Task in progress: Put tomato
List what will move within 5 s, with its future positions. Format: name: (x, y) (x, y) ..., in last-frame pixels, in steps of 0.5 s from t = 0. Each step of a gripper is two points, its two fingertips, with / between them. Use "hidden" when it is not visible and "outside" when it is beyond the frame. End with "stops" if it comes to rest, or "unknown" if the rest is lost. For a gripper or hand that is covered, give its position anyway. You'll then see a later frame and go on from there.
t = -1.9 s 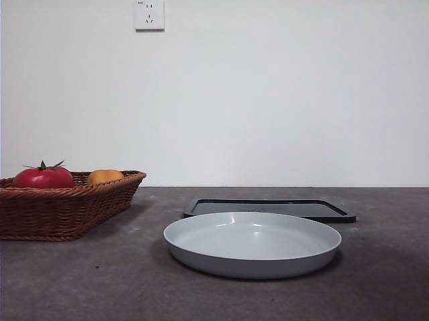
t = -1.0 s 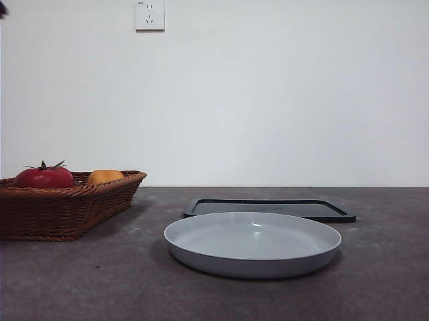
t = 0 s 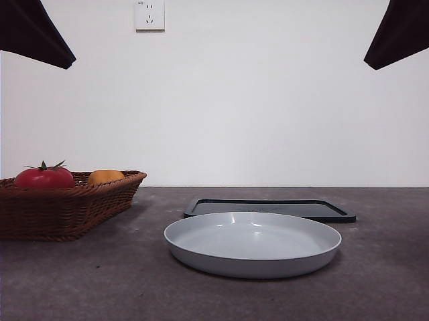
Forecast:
red tomato: (44, 192) (44, 192) (44, 192) (44, 192) (44, 192) (43, 191) (104, 124) (200, 139) (239, 199) (243, 216) (245, 214)
left gripper: (68, 68)/(74, 60) (49, 93)/(97, 30) (41, 96)/(102, 28) (26, 109)/(92, 82) (17, 162)/(80, 156) (17, 188)/(75, 188) (78, 122)/(136, 129) (174, 140)/(236, 145) (212, 197)/(276, 208) (216, 213)/(280, 225) (214, 196)/(282, 199)
right gripper: (365, 62)/(374, 69) (342, 41)/(398, 89) (335, 35)/(404, 95) (331, 32)/(404, 94) (330, 31)/(403, 94) (331, 32)/(403, 94) (337, 42)/(412, 95) (372, 32)/(426, 86) (383, 19)/(428, 72) (383, 17)/(428, 70) (381, 23)/(428, 75)

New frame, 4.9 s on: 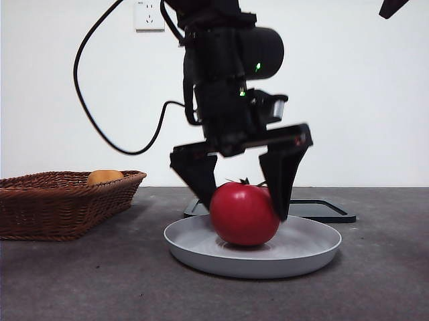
red tomato: (245, 214) (245, 214) (244, 215) (244, 215) (244, 215) (243, 216) (252, 173) (265, 151) (267, 190) stops
left gripper: (214, 214)/(284, 221) (210, 128)/(276, 115) outside (10, 0)/(75, 25) (4, 48)/(35, 34) (0, 87)/(2, 41) outside outside outside outside outside
right gripper: (383, 17)/(428, 70) (372, 46)/(428, 95) (303, 84)/(371, 121) (233, 136)/(300, 157) (212, 180)/(281, 189) (206, 215)/(274, 214) (222, 179)/(279, 178) (241, 154)/(287, 157) (244, 193)/(286, 194) (243, 195)/(288, 198) (260, 161)/(308, 160)

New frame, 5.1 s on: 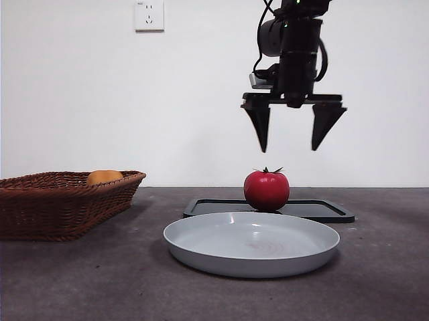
left gripper: outside outside (0, 67)/(15, 15) outside outside outside (8, 21)/(16, 15) outside outside outside outside
right gripper: (264, 152)/(314, 150) (276, 71)/(333, 69) (342, 53)/(403, 58) (381, 55)/(428, 66) (400, 63)/(428, 74) (410, 67)/(428, 75) stops

